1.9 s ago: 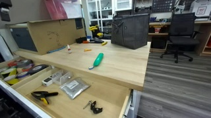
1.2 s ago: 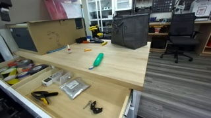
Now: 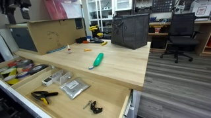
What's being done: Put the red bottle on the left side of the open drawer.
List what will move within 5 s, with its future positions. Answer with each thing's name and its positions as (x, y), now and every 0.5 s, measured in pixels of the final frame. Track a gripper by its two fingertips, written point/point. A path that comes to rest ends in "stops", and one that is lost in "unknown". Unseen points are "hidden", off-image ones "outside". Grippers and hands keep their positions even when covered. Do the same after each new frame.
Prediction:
gripper: (27, 19)/(14, 24) (46, 19)/(34, 23) (56, 23)/(44, 26) (60, 28)/(48, 30) (63, 33)/(52, 35) (65, 31)/(53, 33) (67, 37)/(56, 39) (68, 43)/(58, 44) (72, 45)/(63, 46) (72, 47)/(64, 48) (70, 47)/(64, 48)

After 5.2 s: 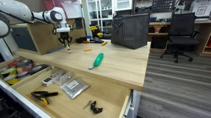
small red and white bottle: (69, 49) (68, 49) (67, 46) (64, 44) (54, 42) (42, 36) (28, 23) (8, 12) (0, 14) hidden hidden
gripper: (69, 47)/(66, 47) (69, 47)/(67, 47) (67, 44)/(66, 44) (64, 42)/(63, 42) (56, 40)/(54, 40) (41, 34)/(39, 34) (29, 19)/(26, 19) (9, 7)/(6, 6) outside outside outside

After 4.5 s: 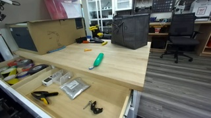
small red and white bottle: hidden hidden (2, 43) hidden (8, 58) (11, 58) (11, 58) (12, 59) (13, 61) (11, 65) (10, 68)
gripper: outside outside outside outside (7, 55)/(5, 56) (11, 55)/(8, 56) (9, 54)/(7, 55) (10, 55)/(8, 55) (13, 58)/(11, 59) (12, 64)/(10, 64) (6, 68)/(4, 68)

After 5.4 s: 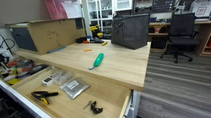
small red and white bottle: (8, 70) (10, 71) (10, 74) stops
gripper: (8, 68)/(6, 69) (11, 70)/(9, 70) (13, 68)/(6, 71) (12, 59)/(1, 64) (16, 51)/(5, 56) (25, 49)/(14, 53) (33, 50)/(24, 53) (35, 49)/(29, 51) (37, 46)/(32, 46) (36, 38)/(32, 36) (32, 31)/(27, 30)

